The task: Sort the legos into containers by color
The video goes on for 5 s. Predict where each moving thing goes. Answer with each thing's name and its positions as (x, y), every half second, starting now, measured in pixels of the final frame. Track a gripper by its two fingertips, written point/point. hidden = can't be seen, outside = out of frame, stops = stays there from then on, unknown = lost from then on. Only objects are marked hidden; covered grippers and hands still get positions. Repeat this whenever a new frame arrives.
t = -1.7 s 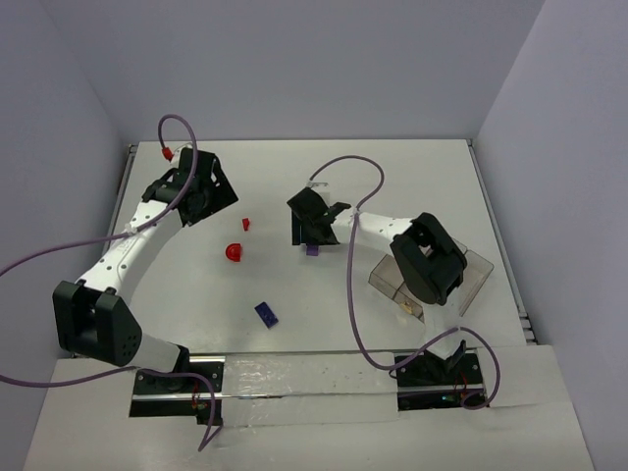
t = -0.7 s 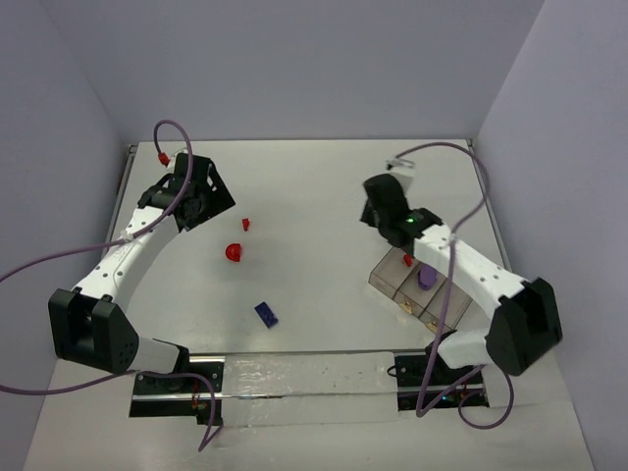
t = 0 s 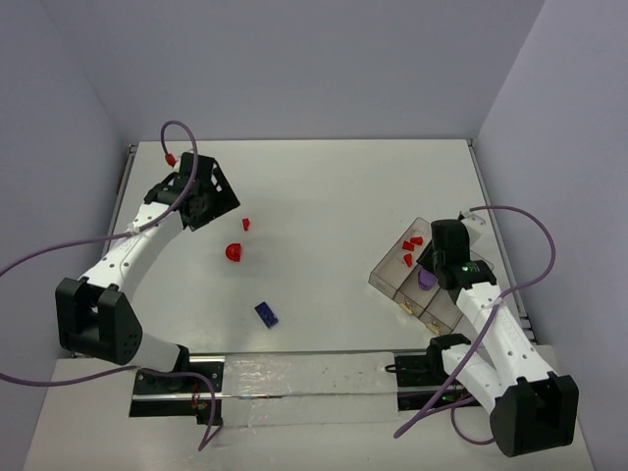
small red lego piece: (245, 224) (245, 224) (245, 224) (245, 224) (245, 224) (245, 224) (245, 224) hidden hidden (382, 240) (392, 245)
robot's left gripper: (208, 220)/(234, 205) (210, 223)/(237, 209) (215, 228)/(241, 214) (193, 236)/(217, 219) (203, 234)/(226, 222) (229, 231)/(248, 225) (237, 227)/(247, 225) (255, 225)/(255, 225) (309, 236)/(309, 236) (362, 243)/(362, 243) (396, 252)/(396, 252)
robot's right gripper: (427, 256)/(437, 262) (425, 258)/(439, 267) (417, 251)/(438, 263) (305, 231)/(329, 229) (292, 227)/(314, 225) (317, 214)/(340, 215) (320, 216)/(342, 217) (325, 214)/(348, 215) (383, 203)/(405, 211) (429, 209)/(450, 221) (438, 209)/(459, 222)

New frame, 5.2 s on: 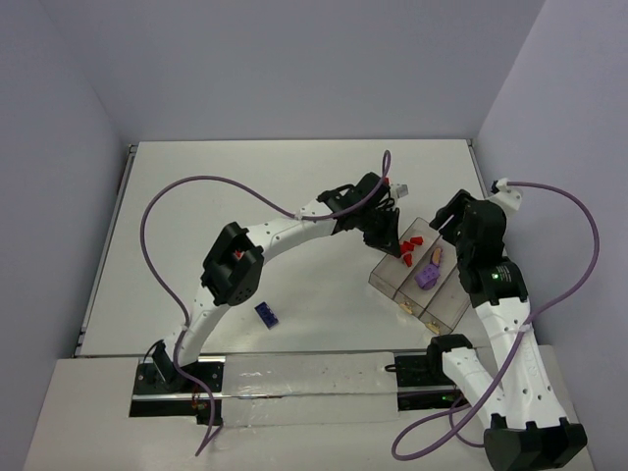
small red lego piece: (401, 249) (397, 264) stops
red rounded lego piece: (234, 252) (234, 252) (234, 252) (234, 252) (234, 252) (238, 250) (259, 236) (365, 227) (400, 247) (403, 260) (399, 276)
robot's left gripper: (399, 254)/(400, 254) (393, 255)/(409, 257) (289, 226)/(320, 225) (221, 241)/(253, 238) (218, 250)/(248, 246) (226, 253)/(245, 250) (256, 234)/(267, 234) (362, 221)/(373, 223) (401, 241)/(411, 242) (398, 245)/(418, 248) (355, 248)/(378, 253)

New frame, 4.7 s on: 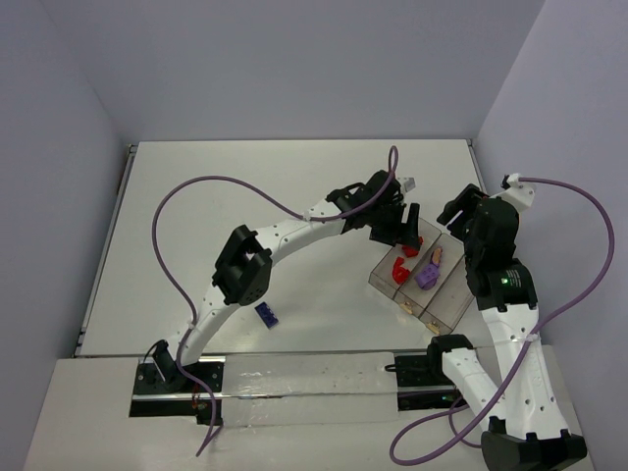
dark blue lego brick: (266, 314) (266, 314) (266, 314) (266, 314) (279, 297) (307, 264) (331, 239) stops
robot's left gripper: (396, 244)/(419, 247) (310, 254)/(335, 257) (243, 303)/(274, 295) (250, 314)/(276, 305) (263, 315)/(273, 312) (321, 241)/(331, 239) (325, 241)/(339, 239) (311, 232)/(339, 228) (200, 198)/(226, 181) (198, 217)/(224, 201) (197, 216)/(223, 200)
robot's right gripper: (450, 203)/(473, 217) (447, 204)/(470, 217) (438, 204)/(461, 217) (436, 204)/(460, 217) (436, 204)/(460, 217) (437, 204)/(460, 217) (430, 208)/(453, 219) (398, 215)/(422, 223) (332, 229)/(360, 225) (322, 248)/(346, 242) (328, 240)/(338, 238)

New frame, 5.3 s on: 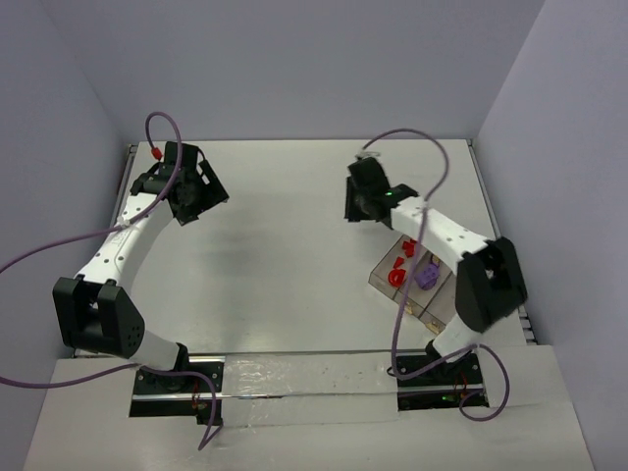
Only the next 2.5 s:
robot's left gripper: (198, 216)/(224, 200) (201, 214)/(227, 199) (201, 214)/(228, 201) (203, 212)/(230, 200) (201, 202)/(228, 189) (196, 190)/(224, 176)
robot's right gripper: (350, 212)/(360, 212) (439, 241)/(448, 248) (460, 271)/(467, 280) (462, 283)/(471, 301) (459, 218)/(481, 239) (370, 179)/(404, 184)

